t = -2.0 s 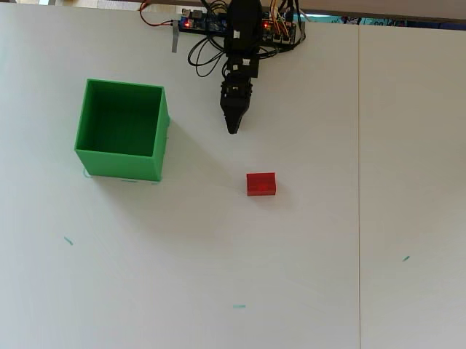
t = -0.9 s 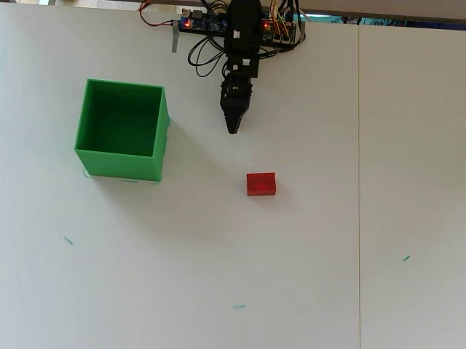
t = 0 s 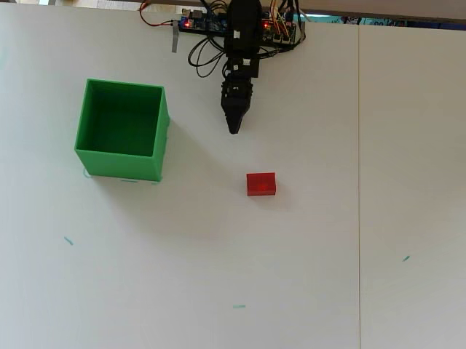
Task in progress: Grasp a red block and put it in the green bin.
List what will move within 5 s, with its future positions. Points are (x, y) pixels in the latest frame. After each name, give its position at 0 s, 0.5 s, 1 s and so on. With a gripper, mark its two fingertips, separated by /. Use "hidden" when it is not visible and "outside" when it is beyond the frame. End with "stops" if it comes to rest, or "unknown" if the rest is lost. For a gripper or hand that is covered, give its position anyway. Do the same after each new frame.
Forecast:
red block: (261, 184) (261, 184) (261, 184) (261, 184) (261, 184) (261, 184) (261, 184) (261, 184) (261, 185) (252, 187) (251, 187)
black robot gripper: (234, 133)/(234, 131) (244, 136)/(242, 133) (269, 154)/(254, 143) (280, 169)/(268, 153) (274, 172)/(270, 154) (265, 178)/(266, 159) (269, 196)/(268, 174) (277, 197)/(276, 177) (280, 204)/(277, 182) (272, 196)/(271, 185) (270, 215)/(269, 185)

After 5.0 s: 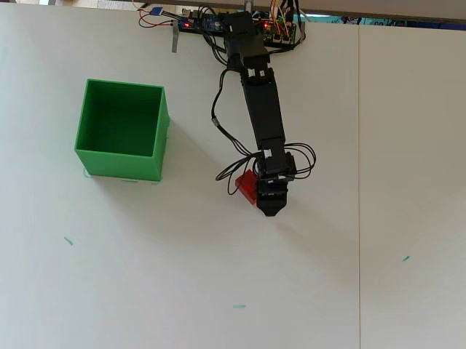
red block: (251, 187) (247, 190) (246, 191) (246, 191) (246, 192) (247, 193) (247, 195) stops
black robot gripper: (270, 215)/(269, 185) (249, 207)/(255, 184) (238, 199)/(253, 182) (239, 194)/(255, 182) (241, 194)/(257, 183) (242, 196)/(257, 185) (242, 198)/(257, 187) (242, 201)/(258, 188) (241, 203)/(259, 189) (241, 208)/(257, 191) (241, 212)/(254, 193)

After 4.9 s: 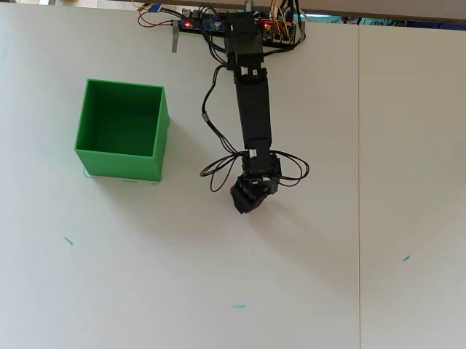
red block: (245, 196) (244, 197) (209, 167) (156, 129) (130, 111) (127, 108) (138, 135) stops
black robot gripper: (241, 212)/(255, 193) (241, 213)/(251, 193) (207, 180)/(219, 162) (152, 140)/(168, 124) (125, 121)/(142, 108) (122, 119)/(140, 105) (122, 106)/(146, 100) (191, 86)/(208, 85) (225, 98)/(236, 93) (234, 130)/(242, 116) (231, 132)/(238, 125)

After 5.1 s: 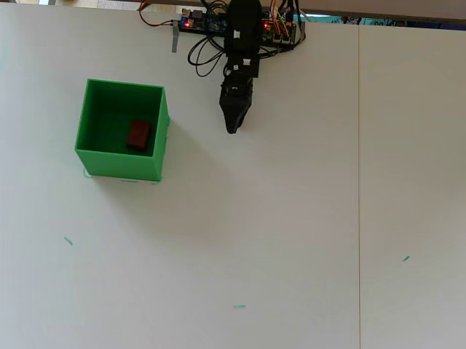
black robot gripper: (231, 133)/(238, 127) (225, 132)/(233, 127) (216, 130)/(225, 124) (232, 133)/(238, 127) stops

